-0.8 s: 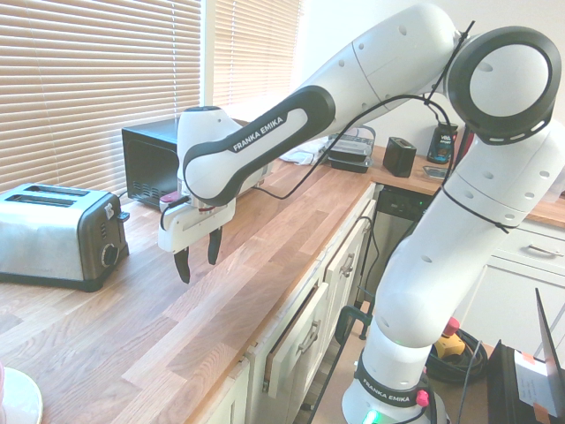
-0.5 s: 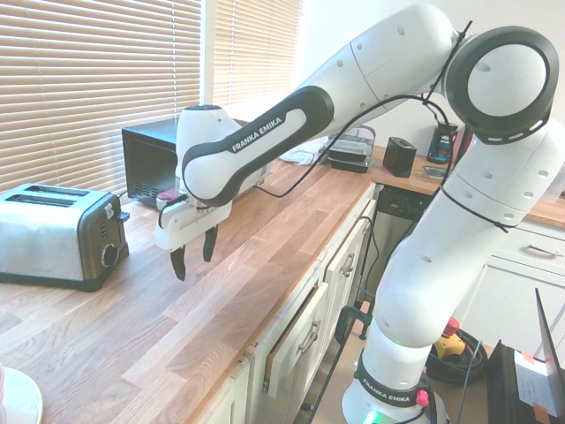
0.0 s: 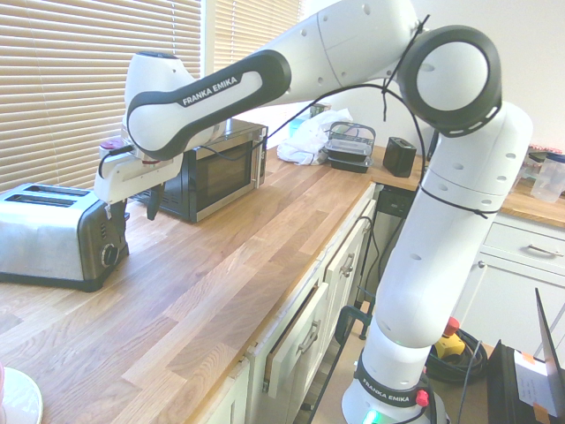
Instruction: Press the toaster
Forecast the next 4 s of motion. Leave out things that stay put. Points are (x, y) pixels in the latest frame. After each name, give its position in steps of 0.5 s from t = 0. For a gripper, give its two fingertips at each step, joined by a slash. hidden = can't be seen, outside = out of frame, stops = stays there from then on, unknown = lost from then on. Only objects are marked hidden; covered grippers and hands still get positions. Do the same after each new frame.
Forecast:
robot gripper: (120, 237)/(151, 220) (115, 226)/(144, 211) (110, 216)/(138, 202) (116, 214)/(135, 204) (122, 213)/(133, 208) (119, 214)/(123, 212) (119, 214)/(122, 212) (121, 218)/(123, 216) (122, 226)/(125, 224)

